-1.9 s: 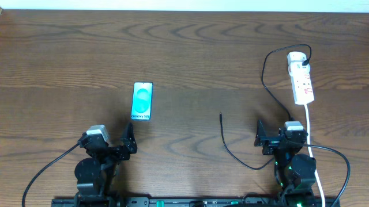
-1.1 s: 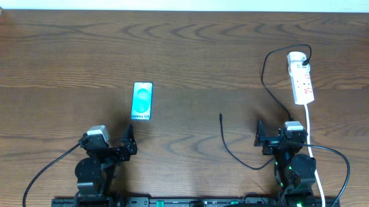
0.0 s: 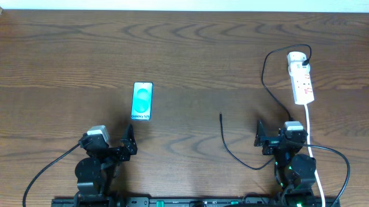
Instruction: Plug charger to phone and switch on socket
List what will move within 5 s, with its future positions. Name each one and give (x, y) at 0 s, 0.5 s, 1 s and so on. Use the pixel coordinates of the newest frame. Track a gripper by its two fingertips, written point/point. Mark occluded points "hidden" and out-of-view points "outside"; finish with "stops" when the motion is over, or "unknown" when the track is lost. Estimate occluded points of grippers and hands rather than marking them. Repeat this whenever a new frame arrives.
robot's left gripper: (106, 129)/(131, 126) (106, 128)/(131, 126) (105, 129)/(133, 127) (105, 109)/(133, 108) (108, 94)/(136, 92) (112, 99)/(139, 96) (103, 86)/(132, 81) (101, 78)/(130, 73) (108, 78)/(137, 76) (113, 79)/(141, 79) (119, 84)/(145, 84)

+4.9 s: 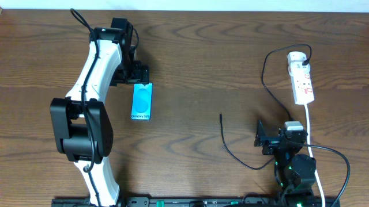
robot's left gripper: (118, 84)/(144, 84) (125, 88)/(151, 88) (126, 89)/(152, 89) (128, 95)/(153, 95) (133, 103)/(158, 104) (134, 100)/(158, 101) (135, 99)/(158, 101) (136, 100)/(157, 101) stops

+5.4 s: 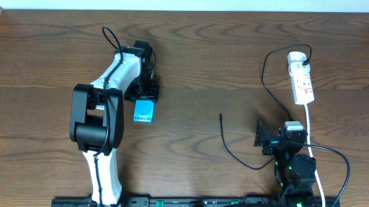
blue-screen Galaxy phone: (145, 103) (150, 99) (157, 76) (156, 58) (157, 54) (153, 60) (148, 66) (144, 72) (141, 80) (138, 87) (135, 94)
robot's left gripper: (137, 102)/(154, 103) (144, 94)/(161, 93) (149, 77)/(161, 63) (156, 68)/(155, 44) (157, 66)/(154, 42) (156, 64)/(154, 40) (152, 67)/(152, 44) (139, 85)/(143, 65) (129, 97)/(136, 78) (129, 101)/(136, 83) (128, 101)/(136, 83)
robot's right gripper: (259, 121)/(289, 119) (259, 121)/(289, 119) (259, 121)/(289, 119) (259, 121)/(289, 119) (259, 121)/(289, 119) (259, 121)/(289, 119) (259, 121)/(289, 119) (259, 121)/(289, 119) (259, 121)/(289, 119) (259, 121)/(289, 119) (257, 116)/(288, 112)

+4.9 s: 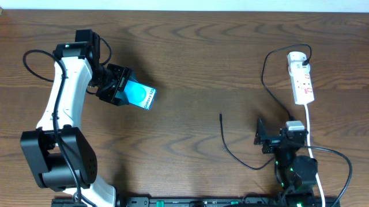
robot's left gripper: (128, 101)/(136, 83) (128, 101)/(136, 83) (128, 101)/(135, 83) (128, 101)/(135, 83) (128, 100)/(135, 82) (128, 100)/(135, 82) (132, 101)/(137, 82) (134, 103)/(139, 84) stops
robot's right gripper: (259, 118)/(289, 116) (247, 114)/(274, 106) (217, 71)/(228, 58) (195, 60)/(204, 72) (175, 69)/(184, 79) (177, 73)/(181, 76) (169, 78)/(173, 81) (162, 83)/(166, 85) (154, 87)/(157, 89) (149, 91)/(153, 93) (148, 94)/(152, 96)

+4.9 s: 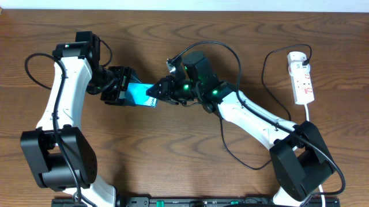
blue-screen Galaxy phone: (137, 94) (139, 95) (141, 95) (142, 95) (143, 95) (145, 96) (146, 100) (148, 99) (154, 83) (160, 66) (166, 49)
robot's left gripper: (135, 103)/(140, 84) (137, 103)/(142, 84) (140, 104)/(145, 85) (140, 104)/(145, 85) (140, 104)/(145, 85) (143, 104)/(149, 86) (147, 94)/(147, 93) (146, 94)/(147, 88) (138, 87)/(147, 66) (144, 72)/(153, 51) (150, 54)/(157, 34)
robot's right gripper: (147, 93)/(152, 95) (148, 94)/(153, 96) (149, 93)/(153, 95) (148, 94)/(152, 96) (149, 94)/(152, 95) (150, 94)/(151, 95) (149, 100)/(149, 100) (153, 98)/(153, 98) (176, 81)/(176, 81) (191, 50)/(191, 50) (174, 49)/(174, 49)

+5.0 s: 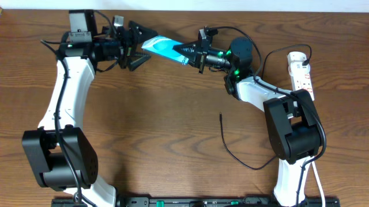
blue-screen Galaxy phone: (166, 49) (161, 45) (159, 41) (156, 36) (157, 34) (157, 32) (157, 31) (156, 30) (135, 34) (137, 36) (138, 45)
robot's left gripper: (150, 54)/(157, 34) (159, 48)/(167, 28) (157, 38)/(162, 27) (158, 32)/(158, 31) (158, 30)/(158, 29) (159, 27)/(159, 26) (157, 26)/(158, 25) (156, 26)/(156, 25) (134, 30)/(135, 30) (137, 32)/(137, 32) (138, 40)/(139, 39)
robot's right gripper: (174, 49)/(174, 49) (164, 43)/(164, 43) (162, 41)/(162, 41) (163, 39)/(163, 39) (163, 38)/(163, 38) (164, 36)/(163, 36) (165, 30)/(161, 45) (170, 30)/(168, 48) (220, 30)/(218, 46) (223, 76)/(240, 93) (235, 91)/(261, 103)

